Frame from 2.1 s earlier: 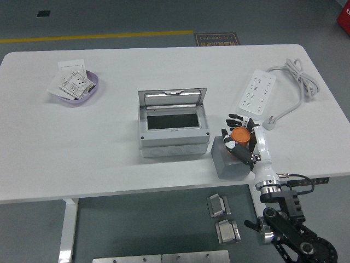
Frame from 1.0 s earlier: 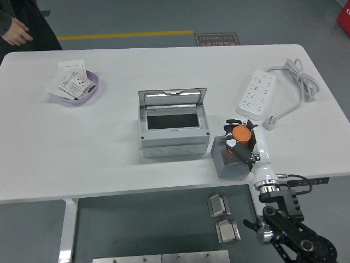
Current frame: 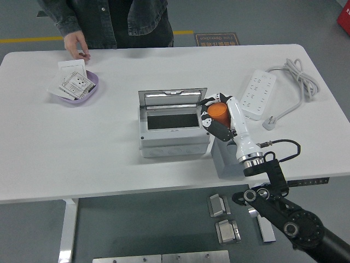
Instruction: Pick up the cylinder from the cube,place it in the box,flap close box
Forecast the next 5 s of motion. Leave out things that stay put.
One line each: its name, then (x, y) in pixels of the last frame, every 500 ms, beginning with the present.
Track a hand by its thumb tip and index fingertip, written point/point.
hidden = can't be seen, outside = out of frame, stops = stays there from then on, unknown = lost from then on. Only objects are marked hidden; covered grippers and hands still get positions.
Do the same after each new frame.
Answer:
orange cylinder: (220, 117) (181, 108) (174, 111) (175, 112) (175, 112) (174, 113) (176, 121) (176, 125) stops
black and white robot hand: (204, 113)/(200, 104) (166, 110)/(160, 102) (159, 116)/(153, 108) (160, 117)/(154, 110) (160, 117)/(155, 111) (157, 115)/(151, 106) (155, 127)/(150, 103) (151, 124)/(153, 98) (159, 119)/(164, 94) (160, 94)/(166, 67) (159, 92)/(166, 69)
human hand on the left: (87, 54)/(89, 59) (113, 50)/(113, 54) (115, 57)/(111, 60) stops
human hand on the right: outside outside outside (166, 57)/(170, 69) (167, 80)/(172, 88) (168, 83)/(173, 91) (167, 81)/(173, 91) (169, 79)/(173, 90) (170, 79)/(173, 92) (169, 79)/(173, 97) (167, 78)/(173, 97)

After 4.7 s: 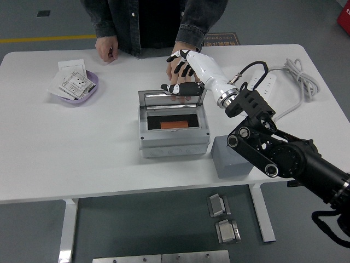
black and white robot hand: (161, 87)/(167, 61) (158, 96)/(165, 75) (158, 107)/(166, 88) (160, 118)/(169, 98) (163, 124)/(173, 106) (169, 127)/(179, 110) (186, 118)/(196, 103) (234, 105)/(244, 95) (288, 86)/(293, 82) (302, 79)/(305, 75) (308, 76)/(310, 72)
human hand on the left: (116, 58)/(112, 61) (115, 55)/(112, 59) (111, 52)/(109, 56) (104, 44)/(102, 48) (76, 33)/(75, 36) (42, 24)/(43, 27) outside outside outside outside outside
human hand on the right: (170, 79)/(173, 100) (166, 77)/(172, 95) (164, 76)/(171, 93) (165, 77)/(171, 97) (164, 78)/(171, 100) (150, 78)/(160, 96) (103, 74)/(112, 78) outside outside outside outside

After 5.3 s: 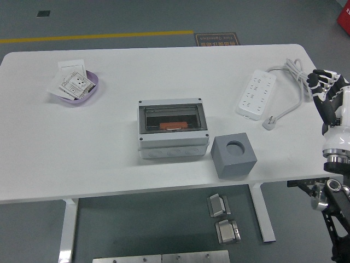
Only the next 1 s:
black and white robot hand: (311, 75)/(313, 71) (303, 77)/(305, 75) (307, 78)/(309, 75)

